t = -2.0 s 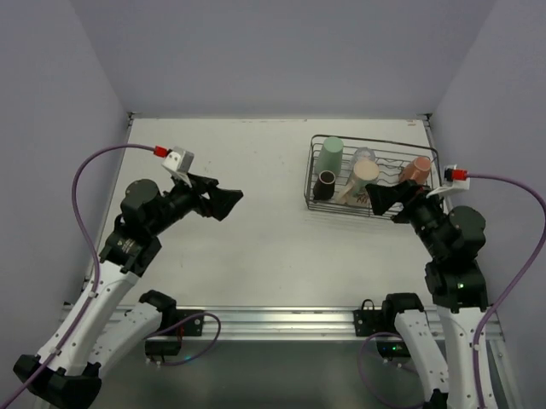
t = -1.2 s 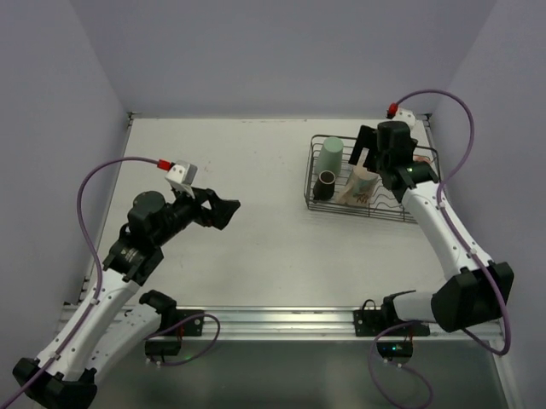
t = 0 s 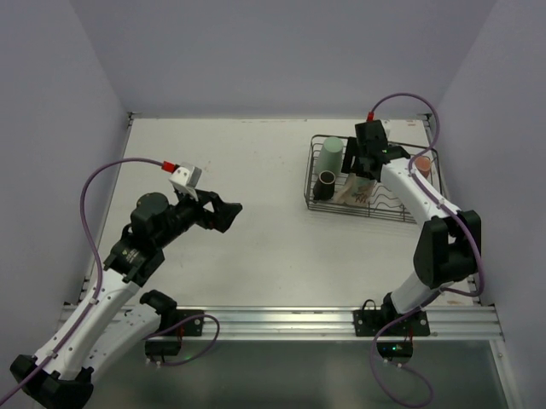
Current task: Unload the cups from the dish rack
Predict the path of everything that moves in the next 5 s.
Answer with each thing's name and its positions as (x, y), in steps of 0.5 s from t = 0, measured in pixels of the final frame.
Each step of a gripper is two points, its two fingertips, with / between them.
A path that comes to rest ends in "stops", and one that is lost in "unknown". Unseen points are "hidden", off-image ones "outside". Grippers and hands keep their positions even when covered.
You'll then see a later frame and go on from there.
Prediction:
cream patterned mug: (359, 183) (360, 179) (343, 162) (309, 176) (305, 183) (302, 184) (296, 188) (275, 173) (224, 160) (195, 159) (174, 164)
robot's left gripper: (216, 195)/(241, 206) (219, 196)/(243, 207) (247, 192)/(262, 199) (273, 186)/(281, 186) (286, 179)/(289, 179) (284, 172)/(285, 172) (282, 180)/(282, 180) (279, 174)/(279, 174) (223, 145)/(224, 145) (198, 145)/(198, 145) (181, 152)/(181, 152)
robot's right gripper: (351, 169)/(376, 174) (356, 162)/(381, 167) (349, 147)/(372, 154) (323, 159)/(335, 164) (320, 167)/(326, 171) (318, 166)/(319, 170) (315, 169)/(318, 172) (314, 168)/(321, 173) (320, 172)/(333, 175) (317, 187)/(333, 187) (316, 189)/(332, 188)

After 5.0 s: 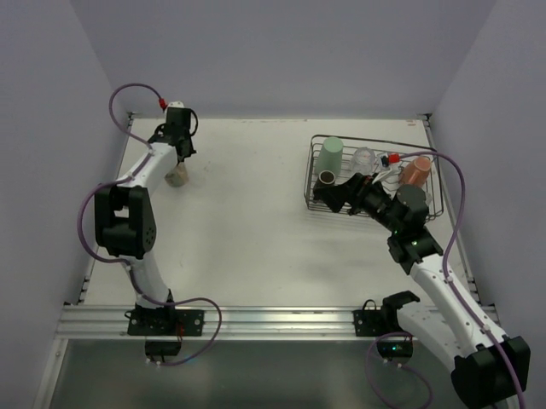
light green cup: (329, 158) (329, 158) (329, 158) (329, 158) (329, 158) (331, 156) (331, 140) (299, 174) (289, 169) (252, 120) hidden
robot's left gripper: (180, 152)/(181, 152) (163, 137)/(190, 129) (205, 140)/(229, 136) (223, 203)/(242, 209) (221, 203)/(242, 212) (222, 204)/(242, 212) (250, 184)/(260, 187) (275, 177)/(281, 179) (282, 172)/(282, 172) (258, 131)/(259, 131) (224, 149)/(224, 149)
robot's right gripper: (316, 189)/(331, 188) (320, 187)/(340, 189) (328, 161)/(354, 166) (322, 148)/(348, 150) (321, 146)/(346, 147) (325, 143)/(344, 144) (336, 134)/(354, 136) (311, 167)/(320, 169) (308, 169)/(314, 172) (305, 176)/(315, 179) (314, 188)/(331, 189)

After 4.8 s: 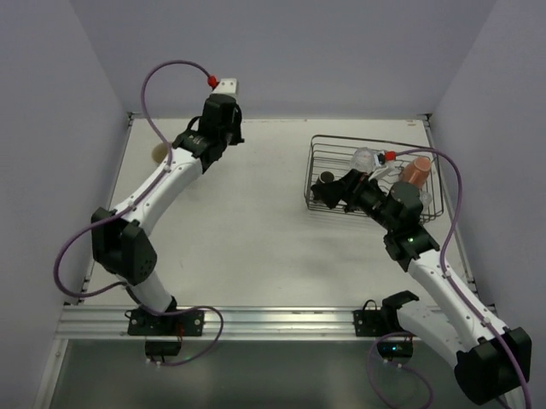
small dark mug: (324, 185) (324, 185) (324, 185) (324, 185) (324, 185) (324, 185) (324, 185) (327, 188) (327, 194) stops
robot's left gripper: (234, 129)/(235, 129) (221, 161)/(221, 161) (223, 162)/(224, 162) (213, 159)/(233, 162) (200, 127)/(230, 128) (213, 168)/(239, 176) (224, 196)/(246, 205) (252, 195)/(267, 202) (282, 190)/(294, 193) (276, 187)/(290, 192) (272, 187)/(287, 193)
robot's right gripper: (313, 185)/(328, 186) (311, 192)/(329, 193) (311, 191)/(330, 192) (320, 174)/(344, 176) (323, 181)/(342, 183) (319, 173)/(342, 177) (317, 172)/(336, 175) (332, 161)/(339, 162) (340, 158)/(350, 161) (318, 193)/(343, 196) (321, 195)/(338, 197)

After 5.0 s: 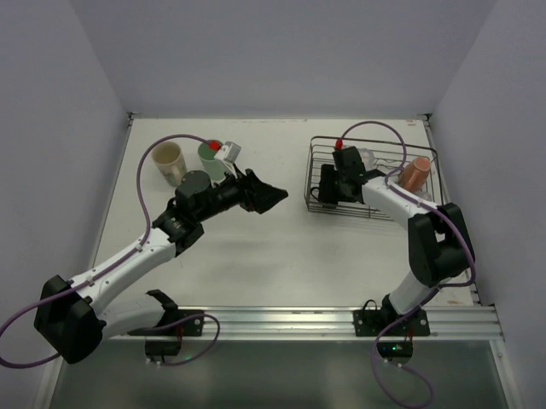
small dark mug: (327, 194) (331, 172) (313, 187) (308, 191) (311, 194) (311, 193) (308, 193) (303, 189) (281, 173) (262, 162) (258, 158)
robot's left gripper: (272, 187)/(287, 193) (273, 184)/(289, 190) (296, 141)/(310, 152) (304, 165)/(311, 172) (308, 172)/(315, 179) (312, 174)/(320, 181) (316, 181)/(316, 181) (311, 175)/(311, 175) (290, 160)/(290, 160) (265, 145)/(265, 146) (267, 150)/(267, 150)
robot's right gripper: (321, 195)/(338, 197) (325, 174)/(343, 174) (307, 191)/(320, 185) (304, 196)/(315, 190) (305, 199)/(317, 193) (306, 198)/(318, 192) (305, 198)/(317, 193) (303, 193)/(315, 188) (301, 186)/(319, 179) (307, 193)/(326, 189) (310, 194)/(328, 191)

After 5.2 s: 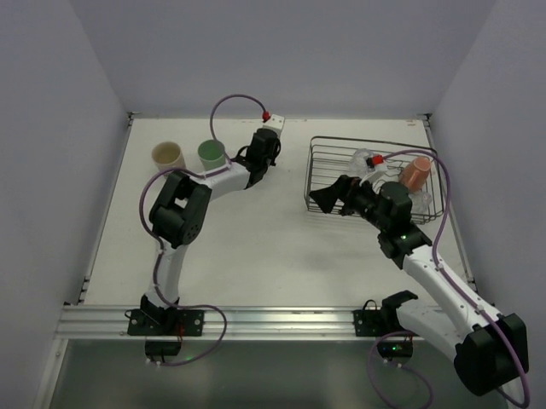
clear glass tumbler: (363, 162) (363, 162) (363, 162) (363, 162) (362, 162) (355, 164) (326, 176) (303, 178) (280, 180) (253, 184) hidden
robot's left gripper: (268, 149)/(268, 149) (259, 141)/(277, 146) (266, 103)/(294, 108) (258, 186)/(279, 194) (239, 204)/(261, 213) (257, 201)/(275, 210) (287, 196)/(297, 199) (298, 188)/(305, 189) (301, 181)/(301, 181) (243, 191)/(243, 191) (190, 215)/(190, 215)
robot's right gripper: (311, 192)/(331, 191) (327, 174)/(352, 178) (348, 154)/(375, 161) (350, 156)/(378, 162) (349, 155)/(374, 159) (353, 155)/(372, 159) (330, 167)/(341, 172) (322, 173)/(327, 177) (317, 175)/(320, 179) (316, 185)/(323, 186) (317, 194)/(329, 194)

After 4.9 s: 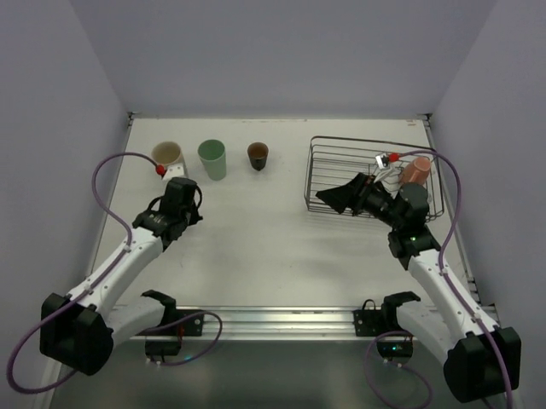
salmon orange mug: (415, 174) (415, 174) (415, 174) hidden (415, 174) (415, 174) (415, 174) (415, 174) (407, 167) (389, 166) (358, 181)
robot's left gripper: (191, 213)/(192, 213) (187, 217)/(190, 216) (172, 206)/(197, 202) (194, 174)/(219, 177) (231, 217)/(246, 239) (225, 214)/(243, 236) (225, 212)/(245, 233) (223, 210)/(243, 230) (223, 210)/(243, 229) (249, 207)/(266, 220) (315, 194)/(328, 197)
robot's right gripper: (317, 193)/(329, 193) (317, 196)/(330, 195) (325, 193)/(342, 193) (374, 170)/(392, 179) (405, 159)/(429, 175) (408, 154)/(430, 169) (409, 160)/(430, 173) (411, 161)/(429, 172) (426, 138)/(445, 151) (392, 152)/(405, 165) (363, 170)/(367, 182)

